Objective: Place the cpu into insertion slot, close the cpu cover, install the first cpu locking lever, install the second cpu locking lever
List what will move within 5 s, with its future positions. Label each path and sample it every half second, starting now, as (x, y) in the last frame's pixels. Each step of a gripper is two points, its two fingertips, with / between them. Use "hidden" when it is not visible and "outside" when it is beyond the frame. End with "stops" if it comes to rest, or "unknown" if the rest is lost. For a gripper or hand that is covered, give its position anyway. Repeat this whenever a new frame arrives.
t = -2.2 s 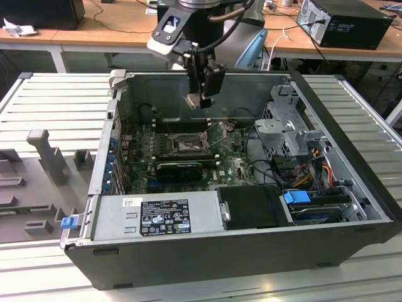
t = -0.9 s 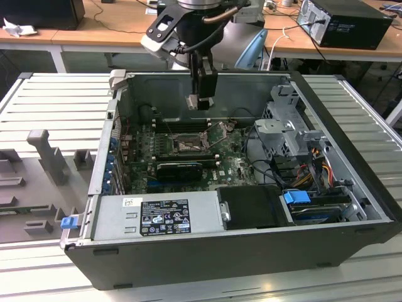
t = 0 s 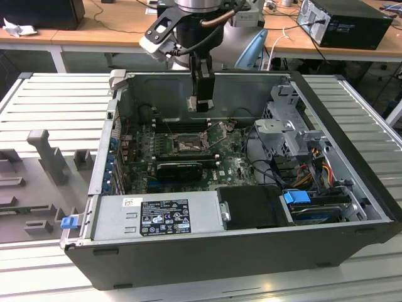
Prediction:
silver CPU chip: (200, 104) (200, 105) (200, 106) (200, 108) (200, 109) (200, 109) (200, 111) (199, 112) (199, 114) (199, 116) (199, 119)
gripper: (202, 113)/(199, 99) (202, 114)/(199, 101) (201, 115)/(199, 101) (201, 116)/(199, 103) (201, 118)/(199, 104) (201, 119)/(199, 105) (201, 120)/(199, 106) (201, 121)/(199, 108) (200, 123)/(198, 110) (200, 125)/(198, 112) (200, 128)/(198, 114)

